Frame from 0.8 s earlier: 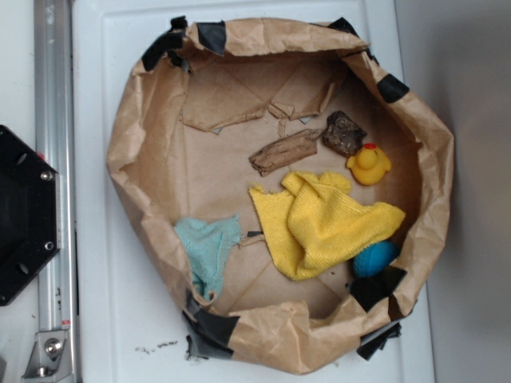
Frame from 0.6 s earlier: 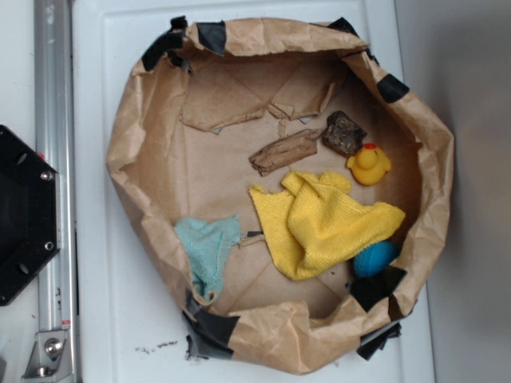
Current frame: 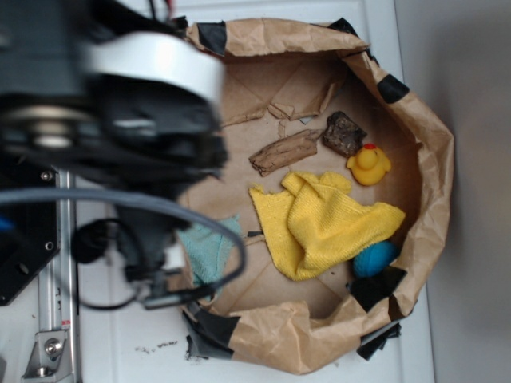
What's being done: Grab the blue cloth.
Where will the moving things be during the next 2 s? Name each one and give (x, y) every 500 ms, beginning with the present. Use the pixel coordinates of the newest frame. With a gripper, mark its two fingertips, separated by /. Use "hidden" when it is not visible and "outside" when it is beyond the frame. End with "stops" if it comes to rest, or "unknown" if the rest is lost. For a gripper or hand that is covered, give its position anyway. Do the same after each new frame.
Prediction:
black robot gripper: (136, 184)/(204, 168) (187, 204)/(255, 184) (204, 223)/(267, 201) (180, 224)/(241, 206) (166, 225)/(225, 209)

